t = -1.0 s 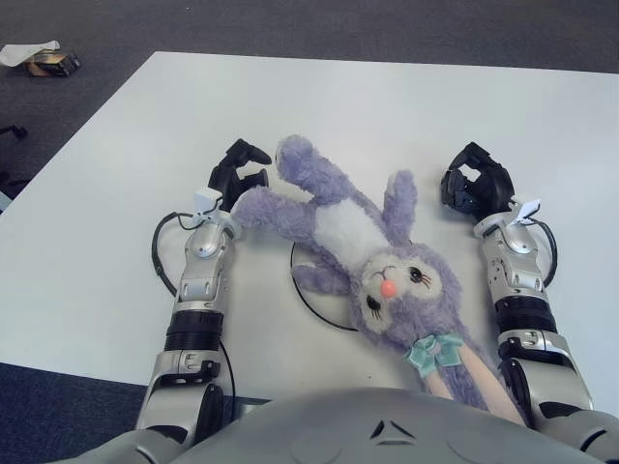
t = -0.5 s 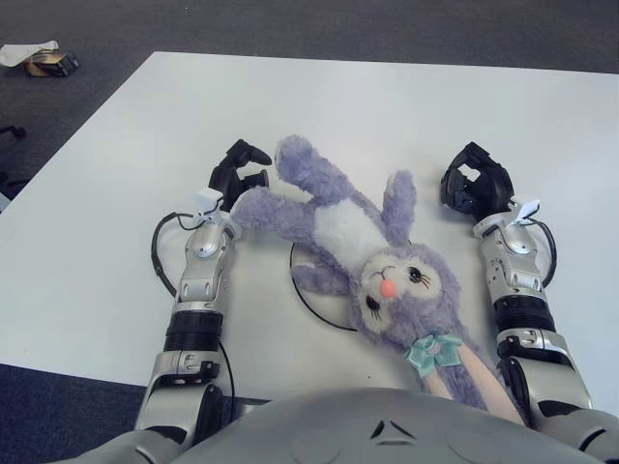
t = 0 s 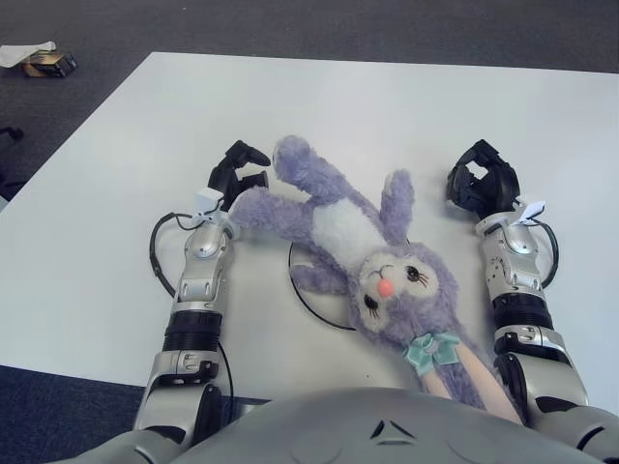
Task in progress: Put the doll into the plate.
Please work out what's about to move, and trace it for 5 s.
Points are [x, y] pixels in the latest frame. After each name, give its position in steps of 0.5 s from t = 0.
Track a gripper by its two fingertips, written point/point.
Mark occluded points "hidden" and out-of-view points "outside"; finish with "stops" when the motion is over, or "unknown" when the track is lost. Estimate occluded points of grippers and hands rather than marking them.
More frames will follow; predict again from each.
left gripper: [265, 177]/[269, 163] [262, 177]/[265, 163] [262, 176]/[265, 163] [258, 172]/[261, 159] [258, 172]/[261, 157] [258, 173]/[262, 159] [258, 172]/[263, 157] [258, 168]/[264, 154] [261, 166]/[267, 152] [267, 166]/[272, 152] [269, 164]/[274, 150]
right gripper: [452, 176]/[455, 168] [461, 165]/[457, 166] [458, 164]/[454, 165] [458, 168]/[454, 167] [461, 170]/[457, 167] [464, 171]/[460, 165] [467, 172]/[464, 165] [469, 175]/[468, 166] [472, 177]/[471, 168] stops

